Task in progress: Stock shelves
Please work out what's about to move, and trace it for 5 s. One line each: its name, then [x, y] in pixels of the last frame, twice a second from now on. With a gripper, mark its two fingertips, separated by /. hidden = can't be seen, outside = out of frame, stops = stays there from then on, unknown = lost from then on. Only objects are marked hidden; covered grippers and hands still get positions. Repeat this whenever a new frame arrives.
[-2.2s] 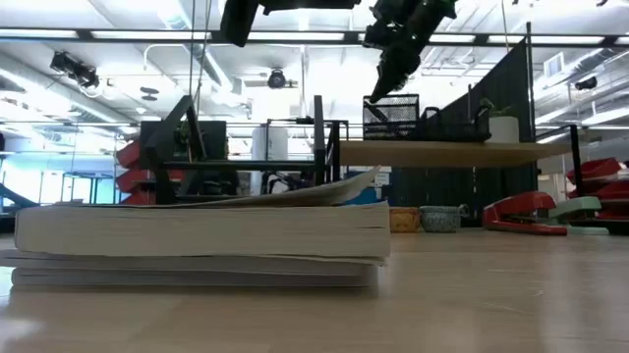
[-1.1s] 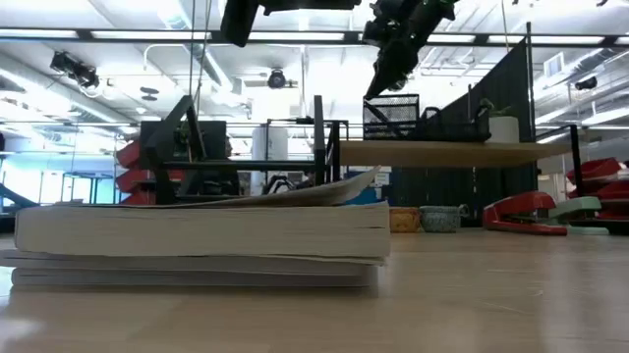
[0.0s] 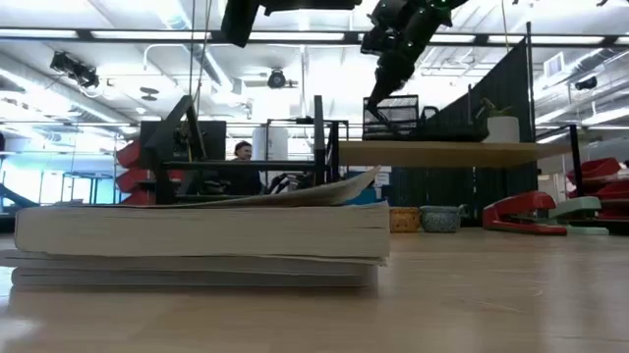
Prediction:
right gripper: [366, 108]/[370, 109] [363, 88]/[366, 89] [374, 101]/[378, 103] [366, 108]/[372, 109] [366, 110]/[371, 111] [366, 110]/[371, 111] [367, 112]/[372, 113] [372, 116]/[376, 117] stops

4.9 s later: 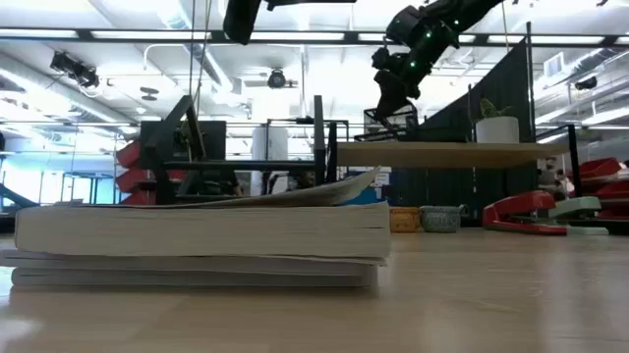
black mesh desk organizer: [411, 125] [411, 125] [411, 125] [411, 125] [407, 123] [402, 122] [398, 122] [395, 122] stops
right gripper: [374, 119]/[378, 121] [371, 110]/[375, 111] [369, 95]/[372, 96] [379, 108]/[383, 109] [381, 110]/[385, 111] [373, 107]/[377, 108] [363, 108]/[367, 109] [354, 110]/[358, 111] [349, 110]/[353, 111] [355, 97]/[358, 99] [374, 67]/[377, 69]

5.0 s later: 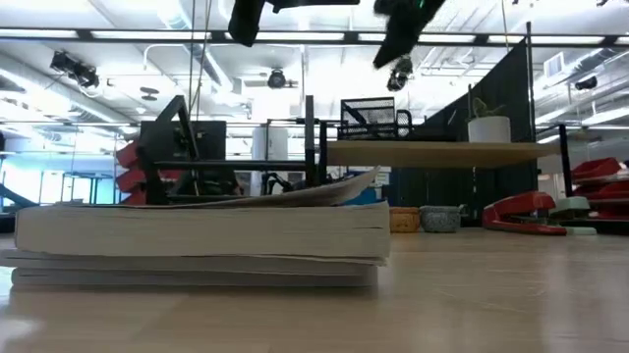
succulent in white pot: [488, 125] [488, 125] [488, 125] [488, 125] [488, 125] [488, 125] [489, 125] [483, 125] [476, 125] [471, 126] [466, 127]
right gripper: [374, 67]/[377, 69] [465, 68]/[469, 69] [488, 102]/[503, 105] [478, 120]/[504, 126] [489, 136]/[523, 134] [478, 143]/[515, 141] [479, 144]/[514, 142] [472, 144]/[505, 143] [465, 143]/[497, 143] [454, 140]/[487, 138] [440, 135]/[476, 130]

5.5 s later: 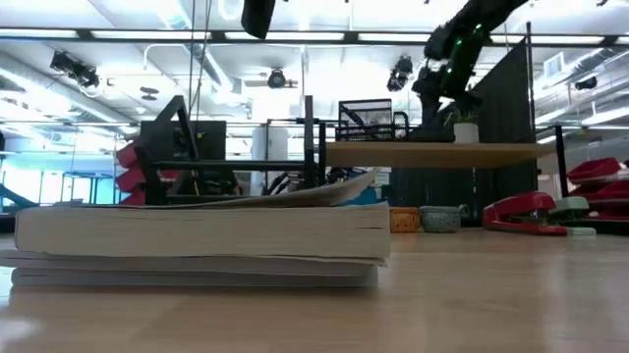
succulent in white pot: [462, 127] [464, 126] [472, 122] stops
right gripper: [426, 129]/[466, 122] [438, 133]/[472, 126] [444, 118]/[482, 114] [444, 126]/[478, 120] [453, 122]/[486, 117] [460, 65]/[490, 69] [461, 54]/[490, 62] [450, 112]/[485, 117] [465, 130]/[502, 132] [464, 141]/[503, 140] [459, 143]/[497, 142]

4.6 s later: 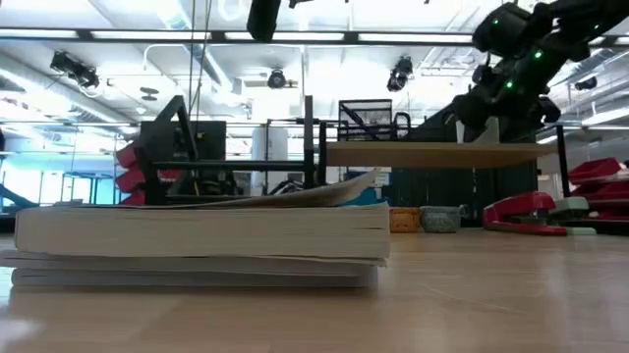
succulent in white pot: [478, 123] [472, 124] [468, 125] [467, 126] [467, 126] [467, 126] [464, 126] [458, 127] [456, 127] [455, 127] [476, 107]
right gripper: [463, 143]/[502, 141] [458, 143]/[496, 142] [454, 141]/[489, 142] [455, 141]/[486, 142] [459, 141]/[487, 142] [456, 140]/[485, 142] [448, 139]/[479, 142] [441, 138]/[476, 141] [438, 139]/[474, 140] [437, 139]/[474, 140] [463, 110]/[502, 129]

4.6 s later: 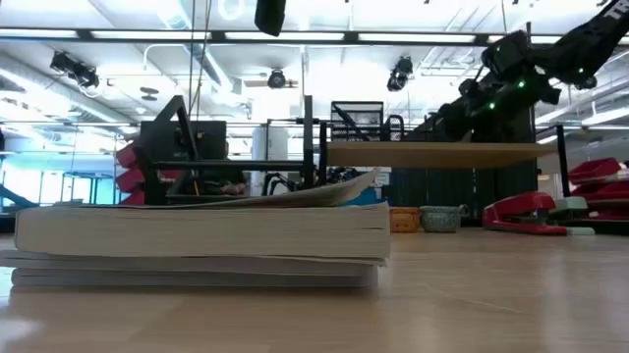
succulent in white pot: [455, 127] [482, 101] [508, 75] [562, 136] [584, 196] stops
right gripper: [437, 139]/[474, 140] [469, 103]/[509, 126] [501, 67]/[545, 112] [563, 139]/[606, 167] [605, 229]/[627, 216] [570, 125]/[604, 120] [560, 124]/[594, 128] [503, 132]/[533, 163] [503, 198]/[521, 202] [501, 202]/[517, 207] [503, 204]/[518, 212]
left gripper: outside outside outside outside outside outside [416, 29]/[407, 38] [426, 18]/[417, 28] outside outside outside

